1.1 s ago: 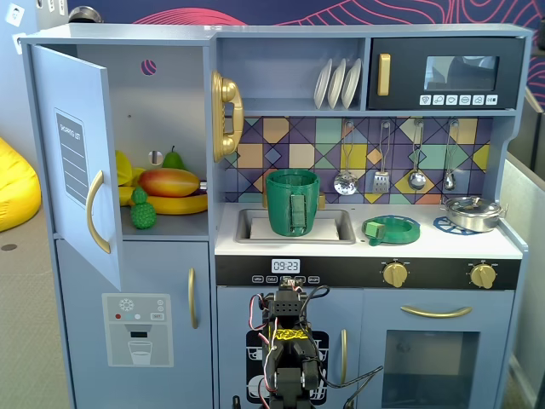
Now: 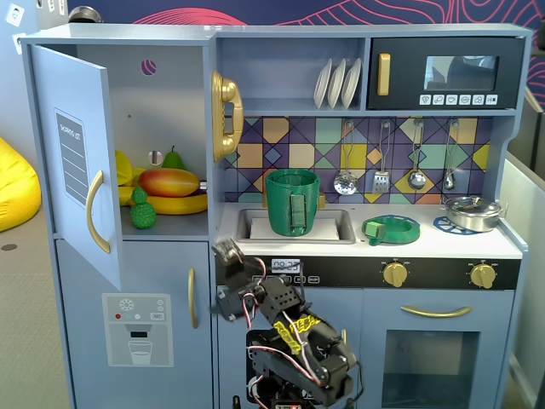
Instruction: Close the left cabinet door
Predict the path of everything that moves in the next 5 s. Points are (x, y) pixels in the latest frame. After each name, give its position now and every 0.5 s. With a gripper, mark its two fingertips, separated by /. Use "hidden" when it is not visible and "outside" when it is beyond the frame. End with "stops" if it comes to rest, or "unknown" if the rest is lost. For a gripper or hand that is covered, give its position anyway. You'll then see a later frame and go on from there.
blue cabinet door with shopping list: (77, 159) (77, 159) (77, 159) (77, 159) (77, 159) (84, 159) (103, 153) (120, 143) (123, 140) stops
gripper: (220, 312)/(220, 313) (165, 250)/(165, 250) (137, 222)/(138, 222) (100, 223)/(100, 223) (30, 235)/(31, 235) (23, 223)/(23, 223) (67, 207)/(67, 207) (128, 186)/(128, 186) (163, 177)/(163, 177) (187, 207)/(187, 207) (269, 271)/(269, 271)

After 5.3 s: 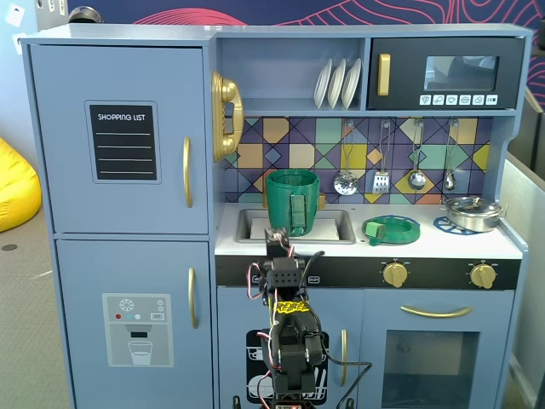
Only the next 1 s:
gripper: (281, 296)/(281, 297) (293, 335)/(293, 336) (294, 369)/(294, 370)

